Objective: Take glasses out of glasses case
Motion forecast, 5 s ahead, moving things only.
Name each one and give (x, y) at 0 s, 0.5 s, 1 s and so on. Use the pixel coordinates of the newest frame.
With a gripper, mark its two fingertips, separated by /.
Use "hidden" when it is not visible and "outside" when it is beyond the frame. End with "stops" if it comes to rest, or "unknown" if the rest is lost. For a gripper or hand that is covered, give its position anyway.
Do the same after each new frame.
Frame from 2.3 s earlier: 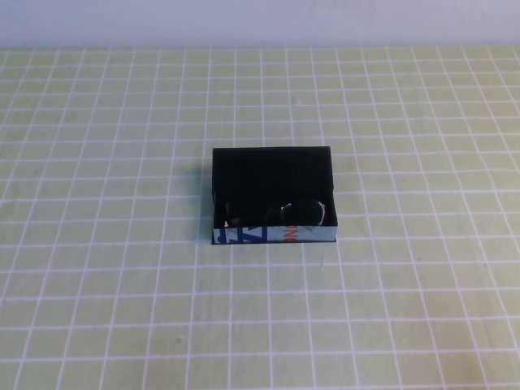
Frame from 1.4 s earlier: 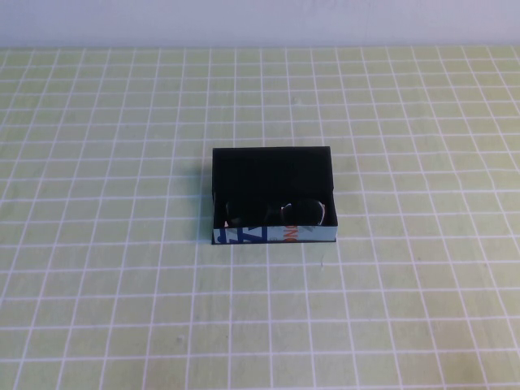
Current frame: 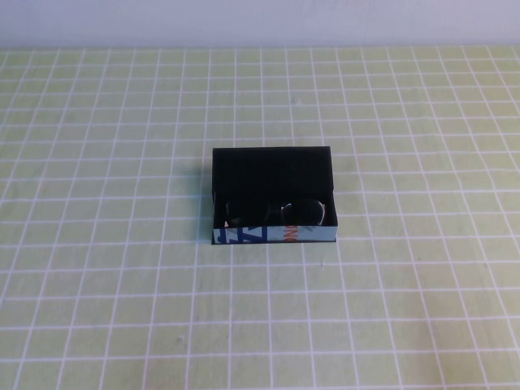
robot's right gripper: outside (515, 333)/(515, 333) (484, 269)/(484, 269) (334, 259)/(334, 259) (280, 227)/(281, 218) (272, 218)/(273, 196) (278, 214)/(279, 194) (274, 214)/(275, 194) stops

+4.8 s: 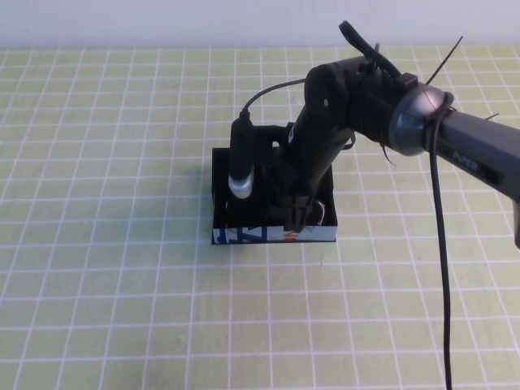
black-framed glasses: (275, 214) (275, 214) (275, 214) (275, 214) (276, 215) (276, 214) (277, 210) (324, 182) (408, 206) (428, 240) (416, 248)
robot's right gripper: (274, 216)/(275, 196) (273, 213)/(274, 193) (275, 218)/(275, 199) (273, 217)/(274, 197) (275, 226)/(276, 207) (276, 227)/(276, 212) (275, 216)/(275, 211) (297, 168)/(299, 164) (431, 209)/(437, 209) (412, 232)/(417, 232) (404, 241)/(414, 242)

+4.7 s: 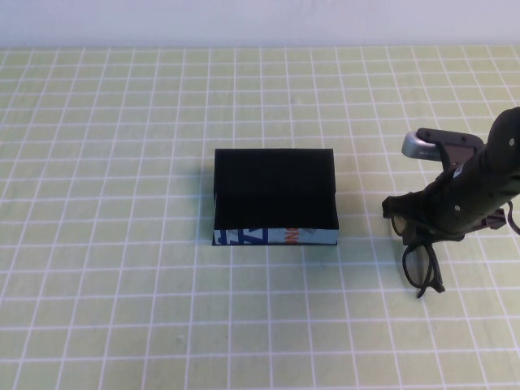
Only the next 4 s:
robot's right gripper: (407, 239)/(413, 240) (400, 243)/(421, 245) (410, 236)/(435, 237) (487, 222)/(488, 222) outside outside outside outside outside

